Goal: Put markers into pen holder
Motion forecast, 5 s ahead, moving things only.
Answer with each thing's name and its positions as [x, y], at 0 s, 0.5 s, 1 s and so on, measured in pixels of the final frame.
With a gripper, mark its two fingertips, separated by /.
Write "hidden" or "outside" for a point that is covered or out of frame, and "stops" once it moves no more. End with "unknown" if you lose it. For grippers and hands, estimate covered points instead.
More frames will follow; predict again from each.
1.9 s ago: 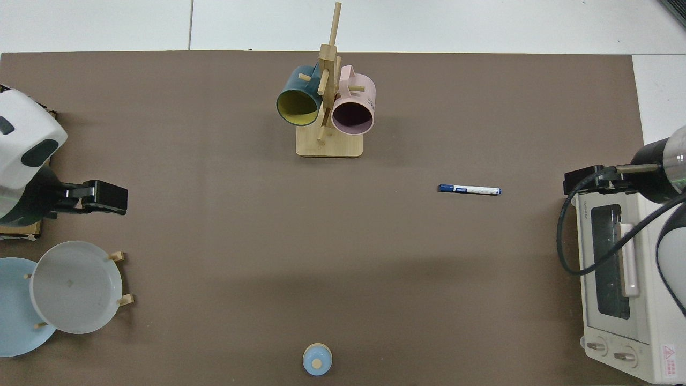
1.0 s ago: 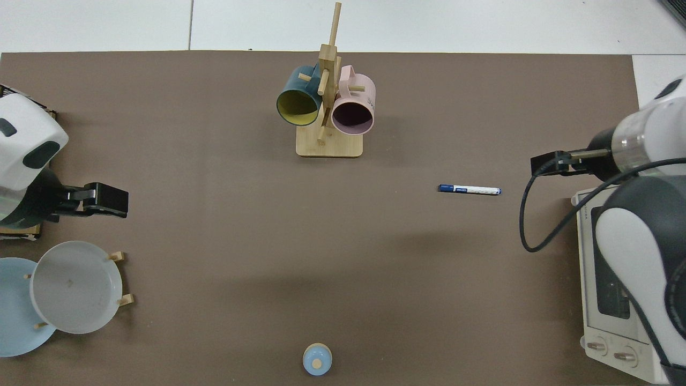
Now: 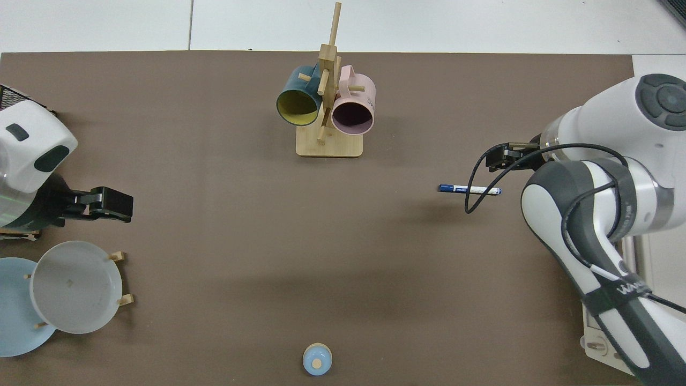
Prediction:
white marker with blue cap: [469, 190] [469, 190] [469, 190] [469, 190] [469, 190] [469, 190] [474, 191] [464, 197] [437, 209] [403, 219] [369, 227]
robot's left gripper: [127, 216]/[65, 220] [120, 216]/[59, 222] [119, 217]/[58, 223] [108, 214]/[47, 222] [104, 216]/[44, 225] [109, 219]/[51, 228] [109, 219]/[51, 228] [121, 219]/[64, 227] [147, 220]/[92, 227] [195, 226]/[141, 228] [241, 237]/[188, 233]
robot's right gripper: [533, 175]/[490, 170] [525, 188]/[485, 175] [505, 200]/[477, 173] [508, 202]/[491, 170] [501, 209]/[488, 178] [493, 202]/[487, 183] [491, 196]/[490, 189] [484, 194]/[481, 187] [461, 202]/[458, 195] [430, 216]/[426, 208] [400, 224]/[397, 215]

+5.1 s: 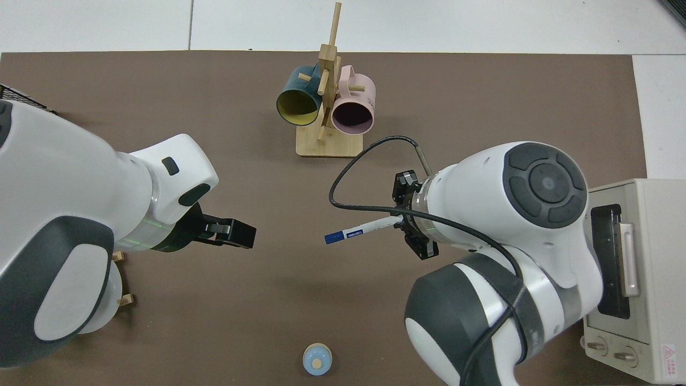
white marker with blue cap: [366, 228] [361, 231] [346, 244] [328, 253] [321, 256] [318, 258] [317, 257] [297, 251] [253, 235] [189, 215] [99, 203]
robot's left gripper: [246, 240]/[193, 234] [253, 261]/[212, 230] [286, 283]/[257, 237] [306, 289]/[282, 241] [304, 290]/[282, 244] [296, 274]/[292, 265] [296, 274]/[291, 265] [277, 269]/[272, 261] [233, 254]/[228, 246] [163, 232]/[158, 224] [57, 220]/[52, 210]
robot's right gripper: [397, 226]/[394, 216] [392, 228]/[390, 219] [378, 240]/[375, 231] [355, 257]/[353, 248] [349, 257]/[346, 247] [345, 259]/[343, 249] [346, 268]/[338, 238] [388, 246]/[372, 192] [473, 219]/[435, 183] [576, 195]/[523, 185] [614, 195]/[558, 190]

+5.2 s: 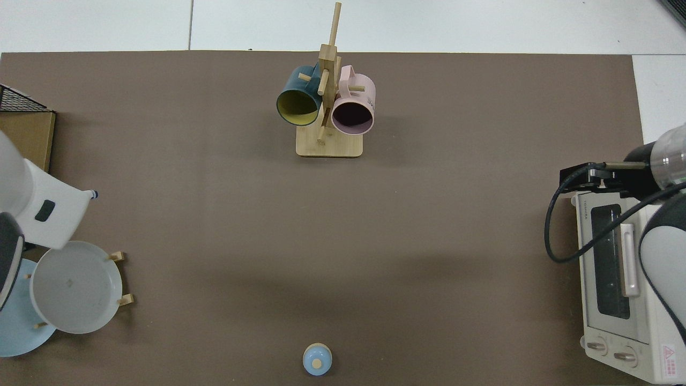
robot's left gripper: [15, 215]/[10, 204] outside outside outside outside outside outside outside outside outside outside

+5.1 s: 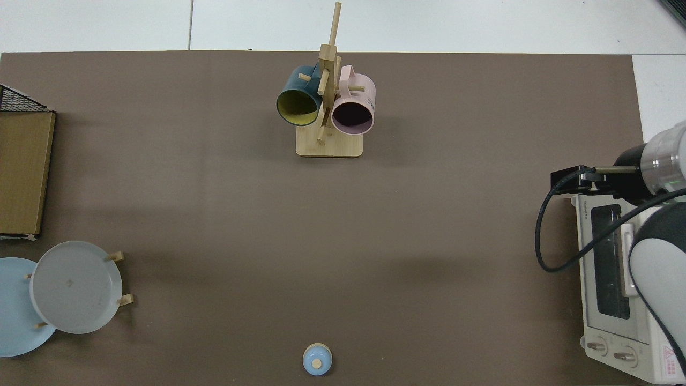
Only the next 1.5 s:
robot's left gripper: outside [36, 176]/outside [142, 184]/[84, 172] [151, 202]/[89, 196]

